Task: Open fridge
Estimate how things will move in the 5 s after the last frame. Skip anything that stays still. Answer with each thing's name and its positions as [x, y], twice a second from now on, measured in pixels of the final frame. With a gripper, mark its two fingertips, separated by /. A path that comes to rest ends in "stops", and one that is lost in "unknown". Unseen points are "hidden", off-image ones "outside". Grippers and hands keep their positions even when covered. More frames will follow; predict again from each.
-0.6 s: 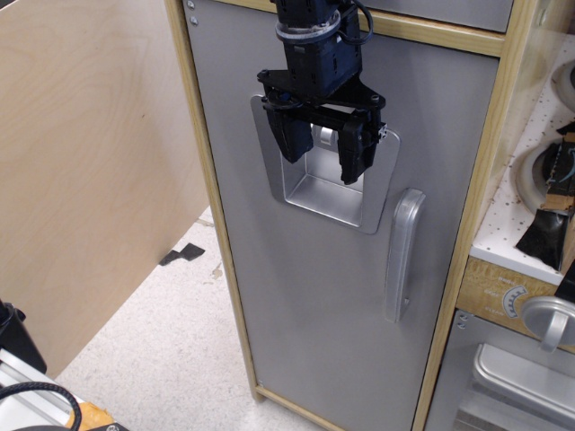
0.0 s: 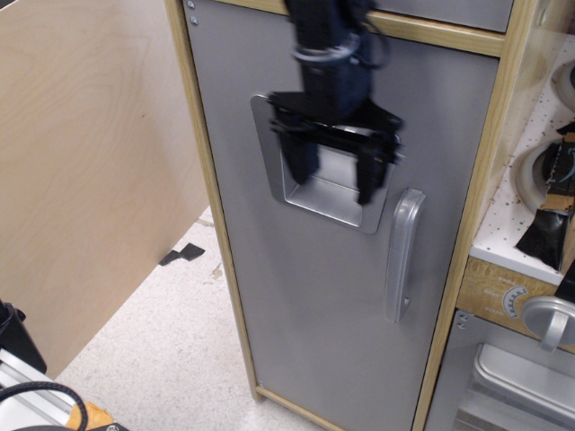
gray fridge door: [340, 215] [340, 215] [340, 215] [340, 215] [340, 215] [338, 217] [331, 226] [324, 234] [316, 242] stops
black robot gripper: [304, 183]/[364, 204] [328, 205]/[391, 224] [353, 227]/[418, 245] [373, 242]/[436, 259] [375, 231]/[421, 246] [386, 244]/[419, 256] [388, 283]/[437, 306] [391, 322]/[455, 355] [394, 361]/[473, 405] [468, 311]/[536, 366] [446, 259]/[497, 310]

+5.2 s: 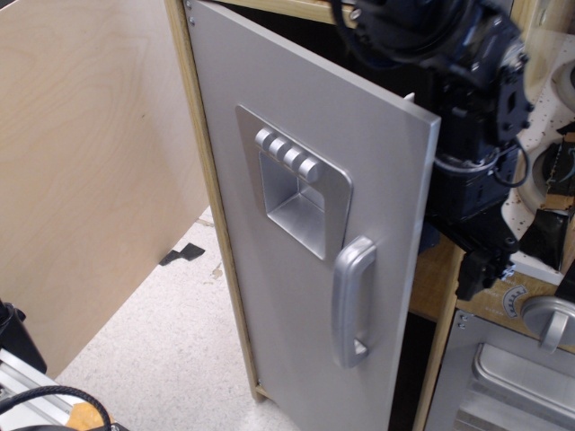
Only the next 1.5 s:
gray fridge door: [314, 243] [262, 251] [211, 259] [169, 265]
black robot gripper: [419, 251]/[464, 300] [369, 251]/[415, 296] [319, 250]/[365, 293] [279, 250]/[326, 290]

